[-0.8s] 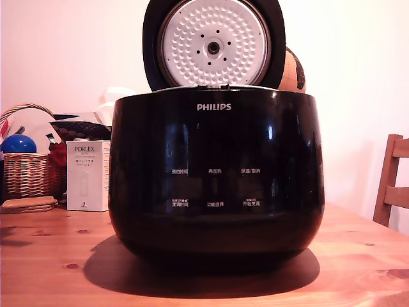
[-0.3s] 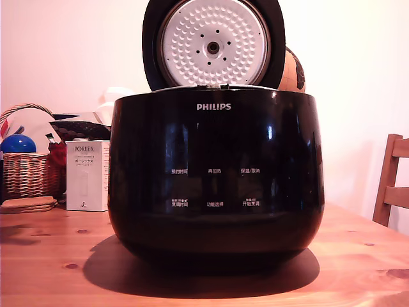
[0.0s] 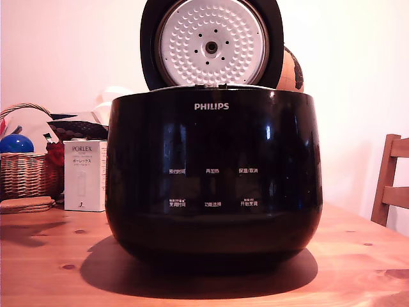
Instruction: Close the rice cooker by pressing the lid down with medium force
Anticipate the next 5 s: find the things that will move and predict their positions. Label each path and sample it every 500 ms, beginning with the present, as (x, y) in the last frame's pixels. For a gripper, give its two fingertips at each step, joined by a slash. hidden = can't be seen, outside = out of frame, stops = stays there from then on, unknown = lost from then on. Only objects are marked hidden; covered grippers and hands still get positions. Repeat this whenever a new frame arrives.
black robot gripper: outside outside outside (167, 22)/(178, 16) (178, 21)/(188, 15) (186, 22)/(195, 16) (184, 28)/(193, 22) (182, 34)/(192, 28) (180, 34)/(190, 29) (178, 33)/(188, 28) (175, 33)/(185, 27)

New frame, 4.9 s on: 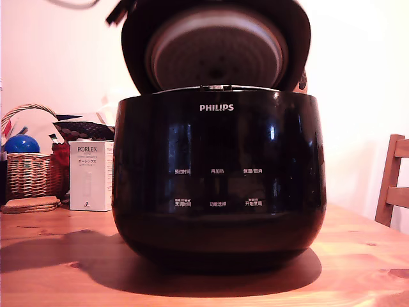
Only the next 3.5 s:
black rice cooker lid: (216, 44) (217, 45) (218, 58) (218, 67) (217, 69) stops
black robot gripper: (176, 33)/(186, 27) (170, 35)/(180, 30) (170, 45)/(181, 40) (173, 53)/(185, 48) (172, 55)/(184, 50) (179, 56)/(192, 52) outside outside

